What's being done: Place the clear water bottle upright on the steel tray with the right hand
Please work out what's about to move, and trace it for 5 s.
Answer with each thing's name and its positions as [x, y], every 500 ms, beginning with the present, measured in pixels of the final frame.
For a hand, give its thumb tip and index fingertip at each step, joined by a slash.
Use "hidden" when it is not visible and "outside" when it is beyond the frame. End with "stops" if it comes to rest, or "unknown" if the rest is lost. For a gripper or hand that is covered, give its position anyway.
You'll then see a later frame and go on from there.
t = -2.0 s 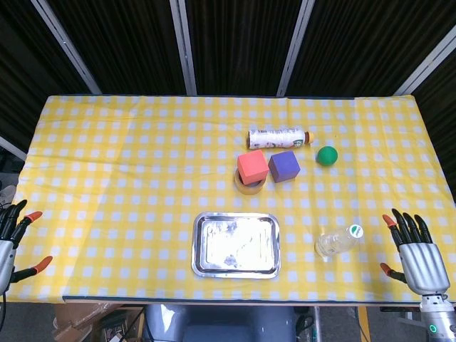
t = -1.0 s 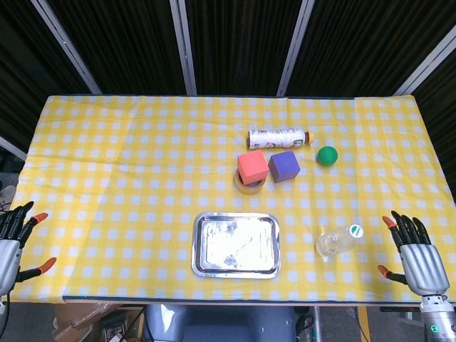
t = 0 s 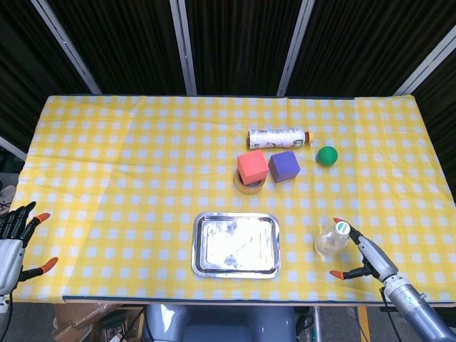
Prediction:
clear water bottle: [332, 239] [328, 238] [337, 239] [327, 239] [286, 247] [282, 236] [291, 233] [297, 242] [292, 246] [286, 255] [304, 244]
right robot hand: [330, 271]/[333, 219] [317, 258]/[322, 216] [322, 245]/[325, 229] [310, 244]/[312, 232] [272, 254]/[274, 240] [266, 243]/[269, 228] [272, 240]/[273, 224] [278, 248]/[279, 235] [273, 254]/[274, 237] [270, 264]/[270, 248] [284, 251]/[286, 236]

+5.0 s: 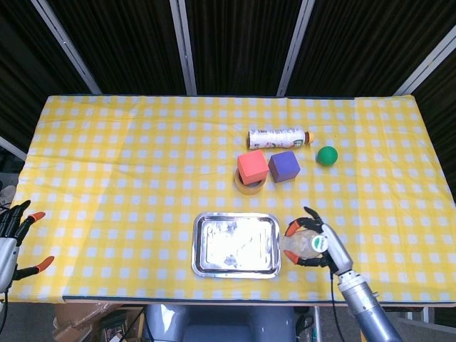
clear water bottle: [304, 244] [353, 228] [278, 247] [304, 238] [301, 242] [268, 243] [245, 243] [249, 246] [251, 251] stops
left robot hand: [54, 256]/[46, 213] [56, 257]/[48, 214] [56, 256]/[48, 213] [56, 257]/[48, 213] [57, 257]/[49, 214] [60, 258]/[53, 215] [63, 259]/[58, 215] stops
right robot hand: [284, 251]/[286, 236] [333, 232]/[337, 219] [259, 256]/[261, 240] [285, 245]/[288, 231] [283, 250]/[287, 235] [252, 251]/[255, 236] [229, 250]/[232, 236] [235, 254]/[236, 238] [241, 270]/[245, 219] [313, 275]/[312, 224] [357, 267]/[356, 215]

